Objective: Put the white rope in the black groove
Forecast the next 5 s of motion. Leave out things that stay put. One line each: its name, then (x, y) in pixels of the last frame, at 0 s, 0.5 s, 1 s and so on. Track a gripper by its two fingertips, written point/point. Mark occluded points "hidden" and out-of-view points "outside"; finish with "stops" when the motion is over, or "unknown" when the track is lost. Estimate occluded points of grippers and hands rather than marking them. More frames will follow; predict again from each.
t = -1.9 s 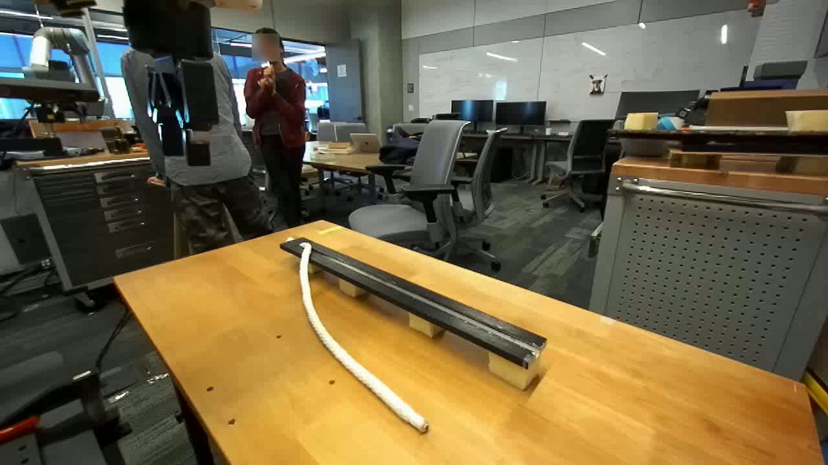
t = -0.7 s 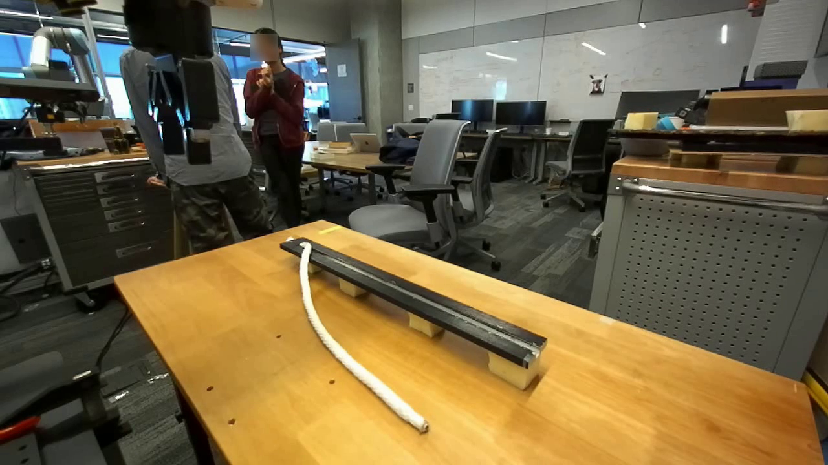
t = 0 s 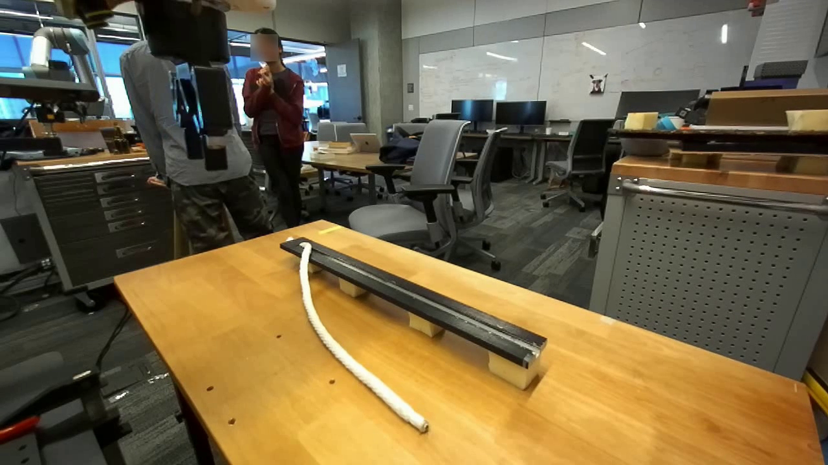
gripper: (219, 170)/(201, 160) (277, 196)/(274, 180) (316, 242)/(321, 221) (322, 242)/(325, 221) (321, 300)/(339, 264) (350, 333)/(377, 294) (354, 370)/(388, 330) (363, 397)/(398, 357) (376, 416)/(413, 376) (384, 428)/(420, 390) (402, 418)/(417, 402)

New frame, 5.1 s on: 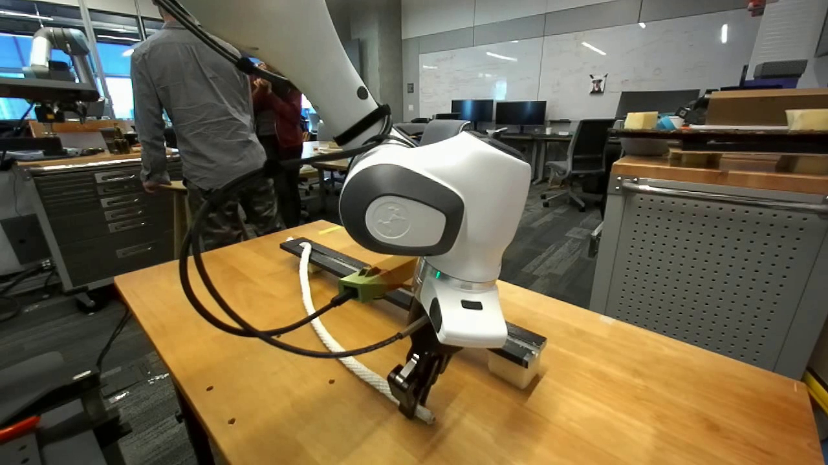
white rope: (338, 346) (344, 344) (368, 314) (394, 282) (402, 280) (408, 274) (410, 287) stops
gripper: (405, 417)/(416, 404) (415, 412)/(419, 408) (448, 379)/(452, 374) (479, 305)/(482, 301) (486, 283)/(489, 279) (500, 288)/(503, 284) (506, 317)/(508, 312) (513, 328)/(515, 324) (513, 343)/(516, 339) (517, 346)/(521, 338) (531, 364)/(547, 330)

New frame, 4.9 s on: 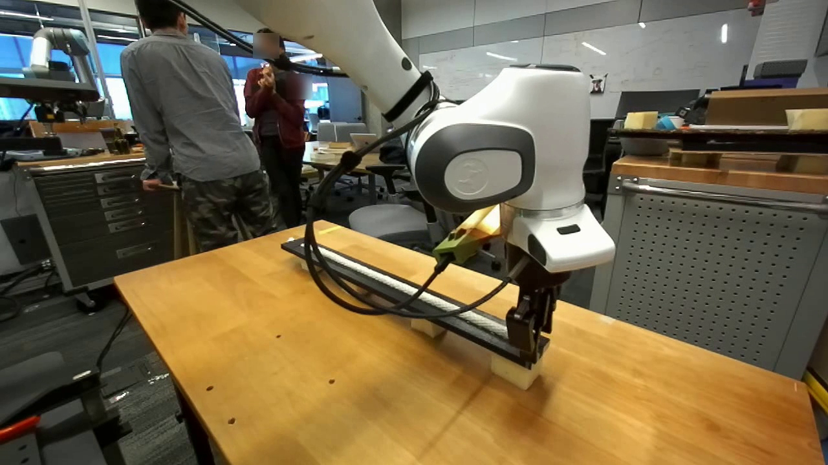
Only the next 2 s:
gripper: (529, 362)/(543, 334) (527, 343)/(543, 302) (476, 289)/(477, 253) (410, 278)/(398, 250) (384, 284)/(364, 259)

